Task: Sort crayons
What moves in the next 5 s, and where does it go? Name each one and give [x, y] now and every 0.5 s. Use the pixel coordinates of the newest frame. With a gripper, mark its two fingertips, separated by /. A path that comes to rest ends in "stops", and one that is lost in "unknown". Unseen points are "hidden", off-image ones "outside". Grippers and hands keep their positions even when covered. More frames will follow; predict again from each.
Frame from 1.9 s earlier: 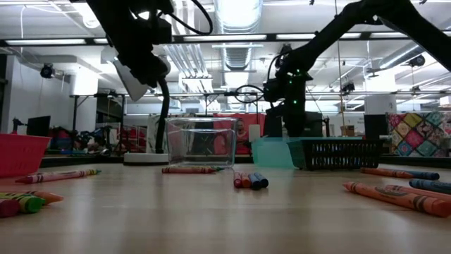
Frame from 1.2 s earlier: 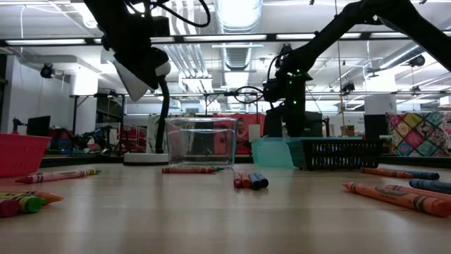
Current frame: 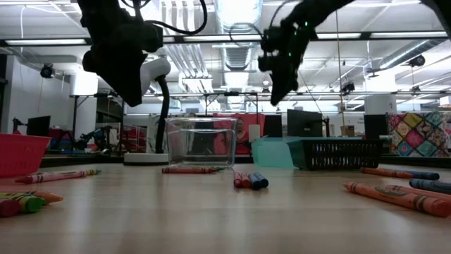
robot's left gripper: [134, 105]/[137, 104] [137, 102]/[138, 101] [155, 103]/[155, 103] [182, 119]/[181, 120] [188, 136]/[188, 138] [191, 147]/[190, 149] [188, 161]/[187, 166] [182, 167]/[181, 172] [183, 166]/[182, 171] [188, 160]/[187, 166] [184, 169]/[182, 174]
robot's right gripper: [272, 102]/[273, 103] [267, 74]/[267, 76] [271, 60]/[270, 63] [277, 55]/[276, 58] [274, 51]/[272, 55] [271, 55]/[270, 59] stops

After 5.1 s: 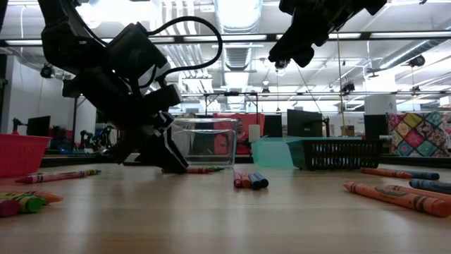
red crayon: [187, 170] [185, 169] [183, 156] [183, 97] [186, 26] [191, 12] [198, 13] [200, 13] [197, 14] [196, 29] [201, 64]
robot's left gripper: [183, 170]/[181, 174] [181, 173]/[181, 174] [185, 157]/[184, 157] [192, 83]/[192, 83] [188, 9]/[188, 9] [199, 13]/[199, 13] [203, 12]/[203, 12] [202, 8]/[202, 8] [198, 8]/[199, 7] [184, 24]/[188, 18] [175, 37]/[180, 32]
robot's right gripper: [271, 55]/[270, 59] [272, 56]/[271, 59] [273, 56]/[272, 59] [246, 35]/[245, 39] [225, 8]/[224, 11] outside/[221, 2] outside/[219, 4] outside/[202, 3] outside [190, 20]/[190, 21] [207, 64]/[207, 65]

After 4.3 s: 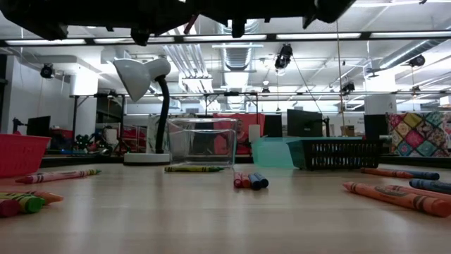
red crayon: [195, 15] [199, 50] [204, 84] [209, 114] [216, 145] [217, 151] [199, 162] stops
robot's left gripper: [190, 16]/[193, 10] [178, 33]/[183, 27] [176, 41]/[182, 37] [168, 49]/[176, 47] [166, 51]/[174, 47] [165, 51]/[173, 50] [173, 49]/[178, 47] [198, 48]/[203, 46] [204, 91]/[205, 94] [210, 114]/[211, 116] [208, 136]/[208, 138]
robot's right gripper: [190, 8]/[190, 8] [199, 37]/[200, 37] [206, 99]/[206, 99] [205, 110]/[206, 111] [213, 88]/[217, 90] [256, 71]/[256, 73] [262, 61]/[263, 66] [286, 55]/[285, 59] [280, 71]/[279, 73] [283, 77]/[283, 80] [278, 73]/[277, 76]

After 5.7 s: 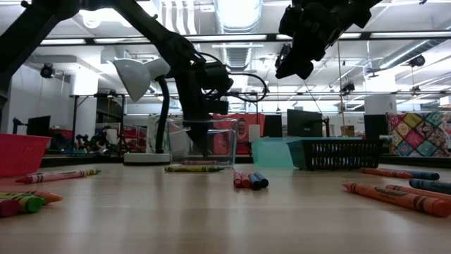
red crayon: [199, 162] [199, 162] [200, 162] [201, 161] [207, 136] [220, 76] [230, 28] [229, 25] [228, 22] [228, 20] [256, 52]
robot's left gripper: [205, 152]/[205, 154] [206, 151]/[206, 153] [200, 162]/[200, 164] [202, 164]/[202, 165] [207, 150]/[207, 150] [225, 75]/[225, 75] [230, 15]/[230, 15] [228, 10]/[228, 10] [228, 12]/[228, 12] [228, 15]/[228, 15] [226, 30]/[228, 22]
robot's right gripper: [278, 73]/[277, 76] [278, 73]/[277, 76] [276, 72]/[275, 74] [276, 72]/[275, 74] [276, 72]/[275, 74] [268, 87]/[267, 89] [256, 25]/[255, 28] [249, 10]/[247, 19] [225, 1]/[224, 11] [221, 4]/[221, 7] [228, 29]/[228, 30]

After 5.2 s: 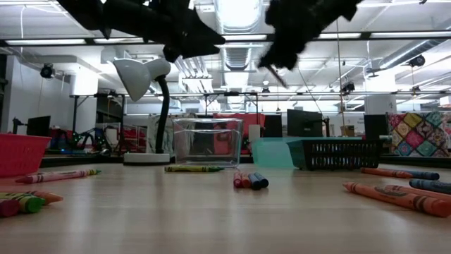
red crayon: [275, 73] [297, 103] [311, 121] hidden hidden hidden hidden hidden hidden hidden hidden
robot's left gripper: [217, 49]/[222, 41] [213, 50]/[219, 42] [202, 66]/[207, 59] [176, 83]/[178, 80] [125, 93]/[130, 84] [95, 113]/[98, 106] [91, 115]/[96, 109] [116, 98]/[118, 91] [122, 89]/[121, 80] [137, 80]/[132, 70] [153, 69]/[146, 63]
robot's right gripper: [260, 70]/[260, 70] [308, 118]/[308, 119] [286, 95]/[286, 97] [263, 64]/[264, 65] [264, 63]/[265, 65] [266, 69]/[267, 71] [273, 52]/[273, 56] [285, 34]/[283, 40] [298, 14]/[295, 21] [301, 4]/[297, 12] [291, 3]/[288, 11]

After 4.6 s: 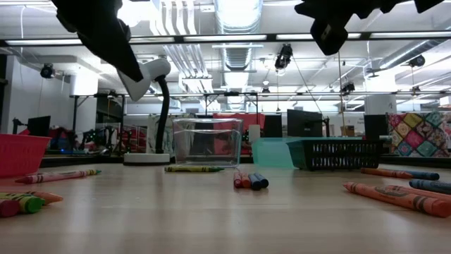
robot's left gripper: [140, 78]/[135, 70] [156, 66]/[149, 60] [170, 82]/[161, 83] [181, 122]/[180, 128] [180, 131]/[179, 137] [184, 131]/[184, 135] [182, 132]/[182, 135] [186, 131]/[187, 134] [189, 155]/[189, 162] [189, 164]/[189, 172] [185, 167]/[185, 175]
robot's right gripper: [299, 2]/[296, 9] [290, 4]/[287, 12] [284, 6]/[281, 14] outside outside outside stops

